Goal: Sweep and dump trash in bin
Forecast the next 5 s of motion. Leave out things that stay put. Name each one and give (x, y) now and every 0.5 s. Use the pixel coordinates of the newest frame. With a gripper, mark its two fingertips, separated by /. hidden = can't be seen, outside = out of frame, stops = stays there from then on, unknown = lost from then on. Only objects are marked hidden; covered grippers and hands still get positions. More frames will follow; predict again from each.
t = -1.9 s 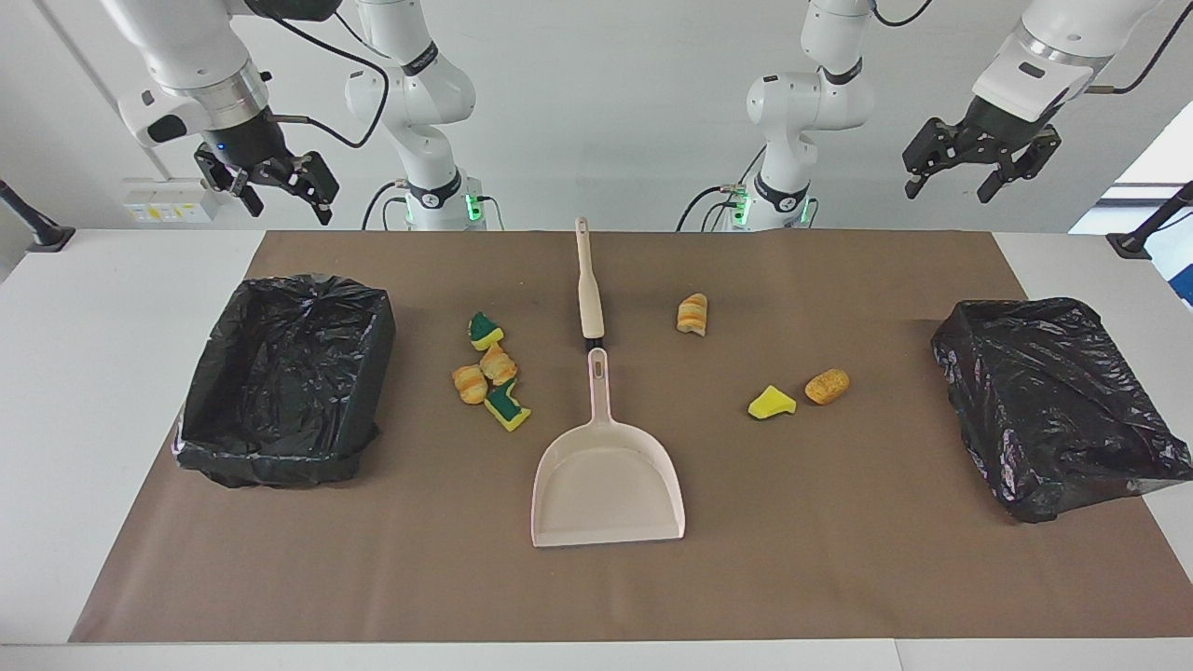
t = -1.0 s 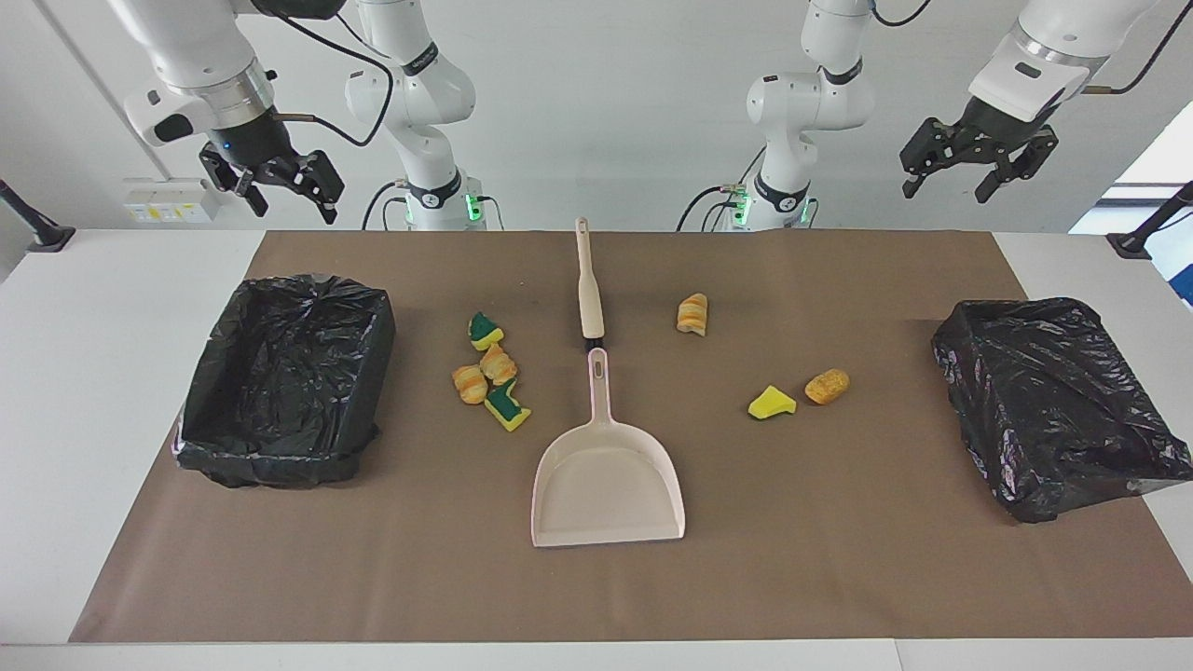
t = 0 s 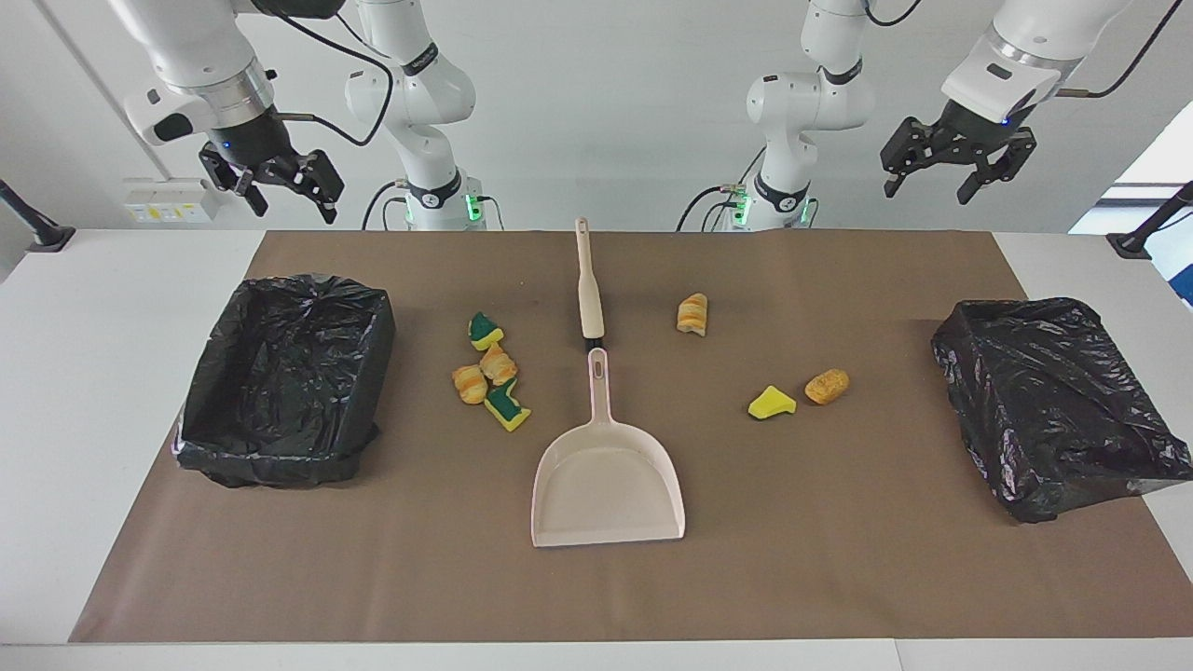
wooden hand brush: (589, 291) (589, 291) (589, 291) (589, 291) (589, 291) (589, 291) (584, 299) (599, 293) (647, 273) (693, 290) (761, 322)
striped croissant piece: (692, 315) (692, 315) (692, 315) (692, 315) (692, 315) (692, 315) (692, 315) (692, 315) (692, 315) (720, 327) (754, 348)
robot's left gripper: (868, 195)/(935, 201) (733, 226)/(794, 230) (613, 235)/(664, 238) (561, 246)/(606, 250) (564, 248)/(606, 252) (569, 252)/(597, 254) (581, 256)/(594, 257) (642, 227)/(654, 229) (689, 231)/(701, 233) (739, 275)/(753, 277) (769, 287)/(783, 288)
robot's right gripper: (265, 212)/(329, 219) (265, 212)/(329, 219) (265, 212)/(329, 219) (265, 212)/(329, 219) (265, 212)/(329, 218) (268, 213)/(333, 219) (338, 253)/(403, 258) (398, 325)/(460, 328) (459, 351)/(517, 357) (473, 347)/(531, 353) (527, 351)/(582, 358)

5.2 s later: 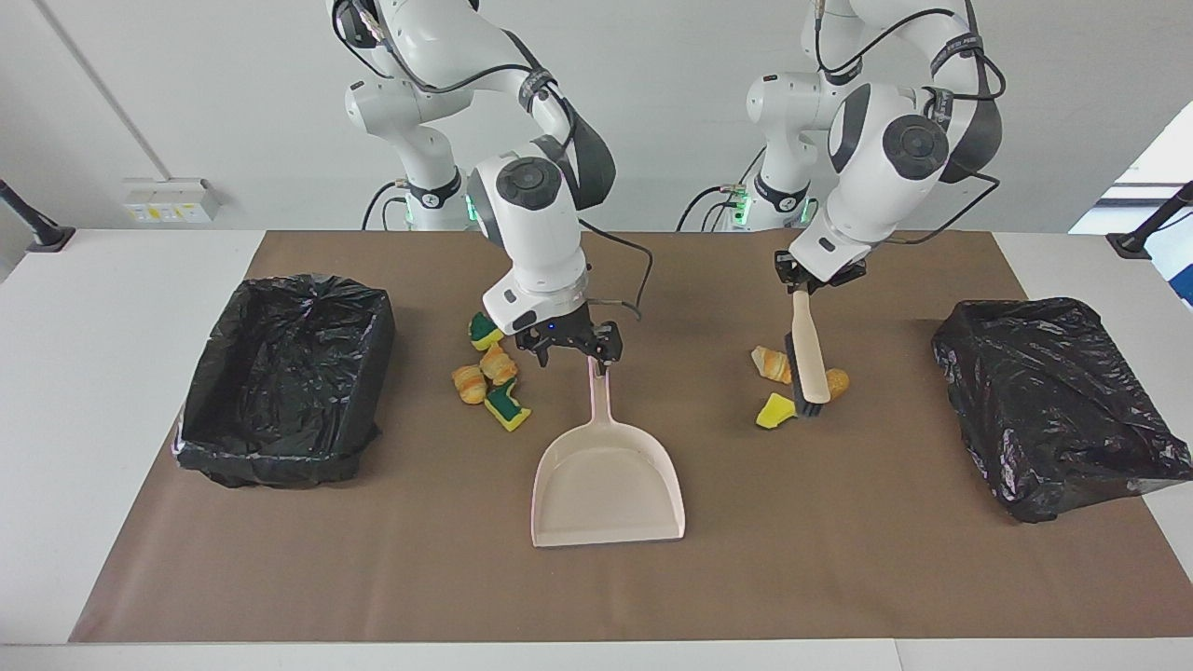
pink dustpan: (608, 475) (608, 475) (605, 475) (591, 475) (591, 475) (605, 429) (618, 369) (631, 348) (641, 345) stops
wooden hand brush: (807, 347) (842, 365) (903, 370) (907, 362) (897, 354) (893, 352) (886, 351) (865, 358) (776, 351) (693, 333) (671, 326)
striped croissant piece: (774, 363) (775, 363) (775, 363) (775, 363) (775, 363) (775, 363) (775, 363) (775, 363) (733, 348) (676, 332) (634, 327)
golden bread roll: (826, 386) (826, 386) (826, 386) (826, 386) (826, 386) (826, 386) (826, 386) (822, 387) (746, 380) (663, 365) (618, 349)
yellow sponge piece: (777, 410) (777, 410) (777, 410) (777, 410) (777, 410) (777, 410) (777, 410) (777, 410) (740, 420) (708, 429) (708, 429)
robot's left gripper: (793, 291)/(808, 292) (823, 323)/(837, 321) (867, 322)/(881, 318) (868, 316)/(882, 312) (863, 310)/(876, 306) (859, 308)/(872, 304) (856, 308)/(869, 305) (843, 313)/(856, 311) (777, 313)/(791, 314) (682, 278)/(694, 282) (678, 277)/(691, 281)
robot's right gripper: (549, 365)/(603, 372) (570, 384)/(622, 388) (581, 389)/(613, 391) (589, 391)/(607, 392) (588, 386)/(606, 386) (559, 329)/(578, 323) (550, 323)/(560, 309) (562, 322)/(568, 308) stops

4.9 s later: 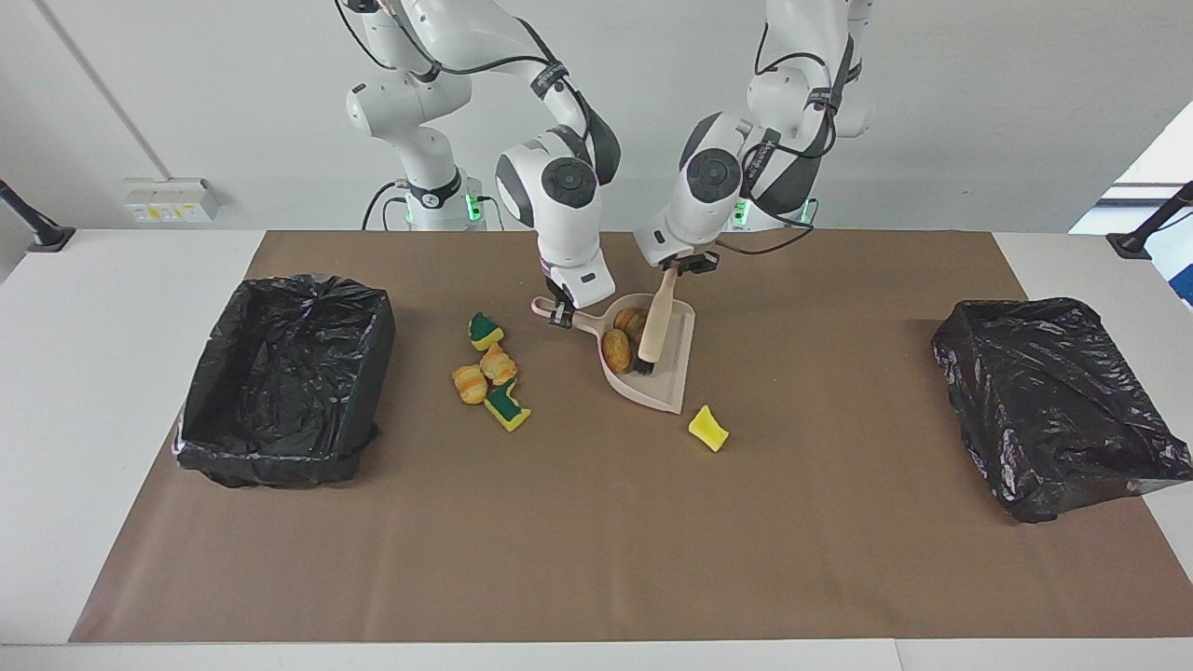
pink dustpan: (641, 343) (641, 343) (642, 346) (643, 349) (643, 349) (643, 349) (638, 363) (612, 391) (589, 407) stops
wooden hand brush: (658, 317) (704, 351) (727, 387) (740, 409) (720, 379) (714, 376) (743, 436) (740, 497) (717, 516) (694, 499) (685, 448)
striped croissant piece: (632, 324) (638, 334) (639, 336) (639, 337) (639, 337) (639, 337) (637, 349) (616, 375) (594, 392) stops
golden bread roll: (617, 349) (621, 351) (622, 354) (623, 356) (623, 356) (623, 356) (616, 365) (588, 387) (563, 403) stops
yellow sponge piece: (708, 429) (708, 428) (704, 424) (699, 418) (680, 454) (656, 555) (656, 555) (656, 556) (654, 543) (649, 510) (647, 505)
robot's left gripper: (664, 269)/(677, 273) (739, 318)/(752, 324) (796, 381)/(810, 388) (768, 356)/(779, 365) (726, 306)/(737, 314) (750, 336)/(763, 343) (793, 420)/(806, 431) (787, 487)/(798, 499) (771, 529)/(780, 541) (746, 476)/(755, 487) (725, 401)/(735, 411)
robot's right gripper: (566, 326)/(571, 312) (566, 326)/(571, 312) (568, 328)/(574, 315) (568, 328)/(574, 315) (569, 329)/(574, 315) (569, 329)/(574, 315) (567, 330)/(577, 318) (521, 353)/(534, 342) (512, 362)/(525, 351) stops

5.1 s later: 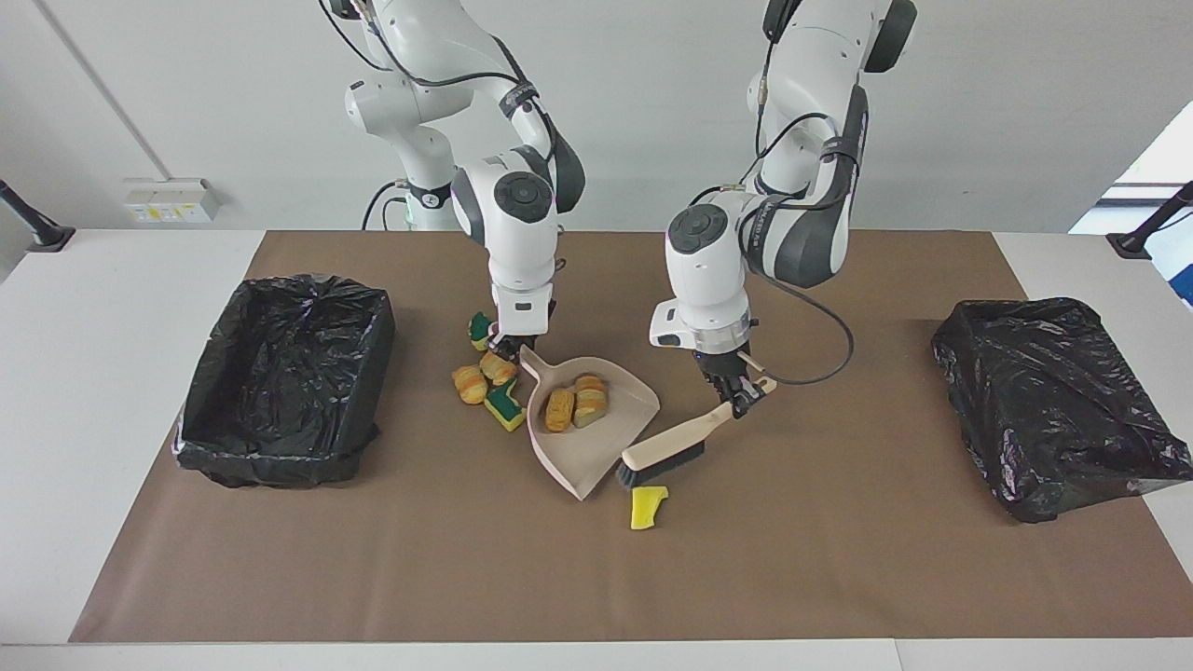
pink dustpan: (583, 414) (595, 406) (594, 398) (589, 387) (594, 381) (595, 380) (595, 380) (586, 378) stops
wooden hand brush: (684, 438) (702, 513) (693, 507) (680, 476) (688, 412) (644, 386) (641, 389) (663, 376) (685, 367) (667, 357) (659, 348)
striped croissant piece: (589, 399) (601, 391) (600, 383) (597, 372) (598, 366) (598, 364) (598, 362) (588, 359) stops
golden bread roll: (559, 408) (571, 402) (573, 394) (571, 383) (570, 379) stops
yellow sponge piece: (647, 505) (647, 505) (643, 490) (636, 464) (642, 415) (630, 408) (634, 410) (625, 401) (635, 397) (626, 393) (613, 392)
robot's left gripper: (730, 407)/(741, 416) (751, 484)/(761, 494) (736, 470)/(744, 481) (738, 403)/(744, 414) (704, 361)/(710, 371) (680, 351)/(689, 361) (680, 343)/(691, 350) (712, 329)/(725, 334) (698, 316)/(711, 320) (660, 301)/(672, 307) (669, 297)/(681, 302)
robot's right gripper: (515, 361)/(527, 350) (525, 357)/(536, 345) (526, 355)/(536, 343) (520, 340)/(531, 327) stops

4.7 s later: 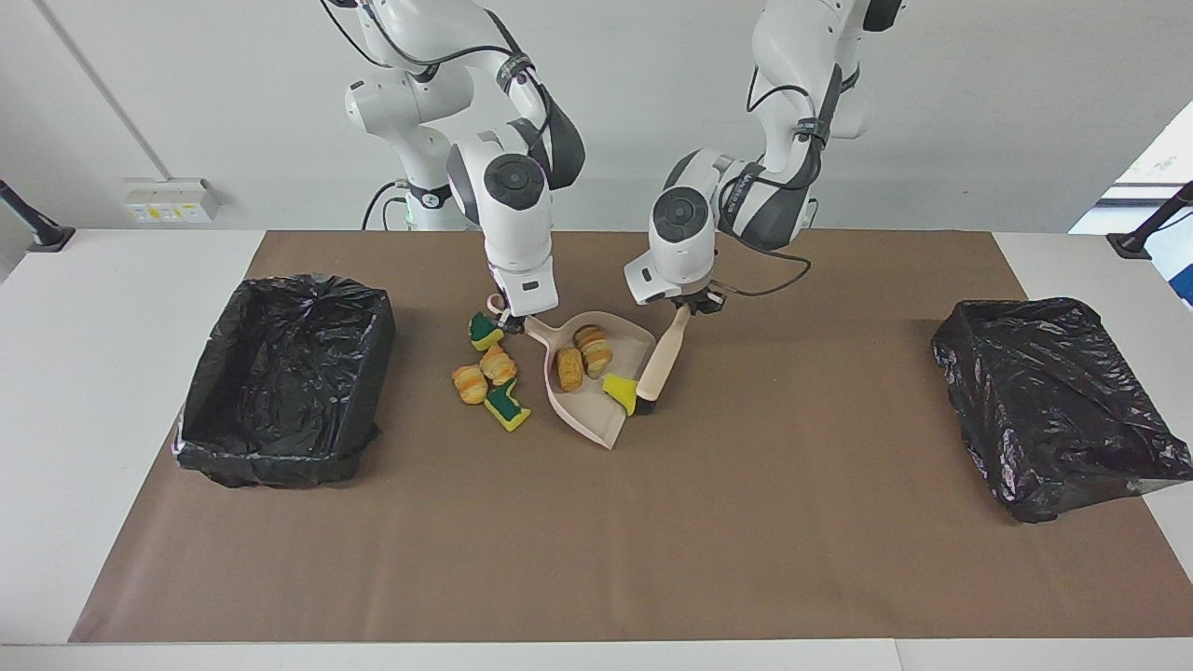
pink dustpan: (593, 369) (586, 373) (596, 380) (578, 390) (577, 401) (610, 412) (610, 412) (610, 412) (610, 412) (593, 413) (442, 374)
wooden hand brush: (664, 354) (655, 344) (667, 339) (642, 297) (622, 263) (616, 255) stops
striped croissant piece: (595, 350) (590, 356) (596, 363) (578, 372) (578, 382) (611, 393) (611, 393) (611, 393) (611, 392) (597, 391) (460, 352)
golden bread roll: (570, 369) (565, 374) (574, 382) (554, 390) (553, 400) (585, 412) (585, 412) (585, 412) (586, 413) (567, 414) (417, 374)
yellow sponge piece: (621, 391) (607, 393) (615, 401) (594, 414) (593, 426) (626, 432) (626, 432) (626, 432) (630, 430) (615, 430) (465, 394)
robot's left gripper: (661, 302)/(674, 307) (672, 295)/(684, 299) (694, 276)/(707, 279) (652, 229)/(666, 229) (610, 217)/(622, 217) (605, 216)/(617, 216) (604, 217)/(616, 216) (602, 221)/(623, 219) (613, 238)/(658, 237) (689, 270)/(742, 270) (792, 250)/(855, 256)
robot's right gripper: (519, 330)/(528, 316) (514, 336)/(523, 322) (521, 349)/(530, 334) (491, 351)/(502, 337) (502, 359)/(512, 345) (533, 374)/(542, 360) (524, 383)/(545, 347) (522, 385)/(542, 347) (530, 377)/(537, 363) (507, 375)/(517, 361) (365, 330)/(380, 315)

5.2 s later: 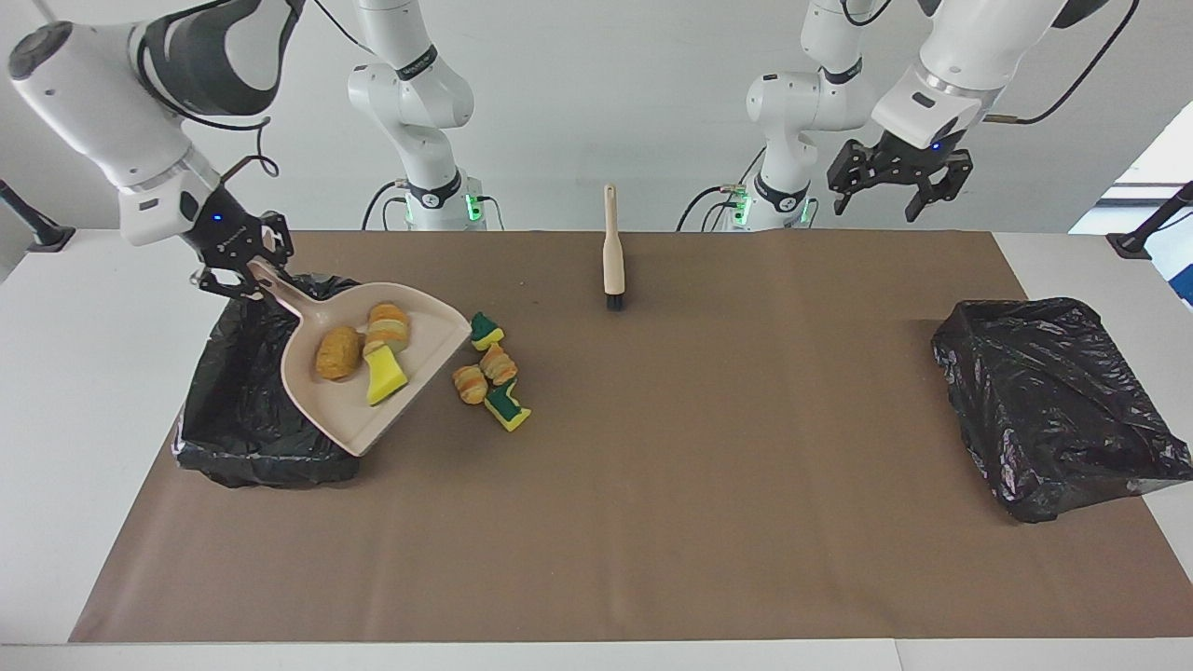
pink dustpan: (362, 352) (254, 315) (227, 320) (231, 329) (246, 305) (321, 300) (405, 323) (436, 331) (466, 340) (494, 391) (582, 394)
striped croissant piece: (386, 330) (278, 297) (257, 305) (294, 327) (330, 341) (341, 343) stops
golden bread roll: (337, 352) (228, 315) (213, 321) (257, 344) (293, 356) stops
yellow sponge piece: (384, 375) (269, 338) (256, 347) (283, 370) (287, 388) stops
robot's left gripper: (837, 214)/(903, 220) (880, 190)/(947, 196) (895, 191)/(963, 196) (904, 188)/(971, 192) (917, 186)/(985, 190) (907, 192)/(974, 199) (907, 195)/(976, 203) (913, 188)/(982, 196) stops
robot's right gripper: (284, 305)/(300, 290) (162, 266)/(179, 252) (123, 270)/(138, 255) (121, 273)/(136, 258) (97, 221)/(113, 207) (234, 232)/(249, 218) (387, 245)/(407, 238) (387, 245)/(407, 238) (415, 249)/(435, 242) (437, 304)/(456, 297) (557, 302)/(576, 299)

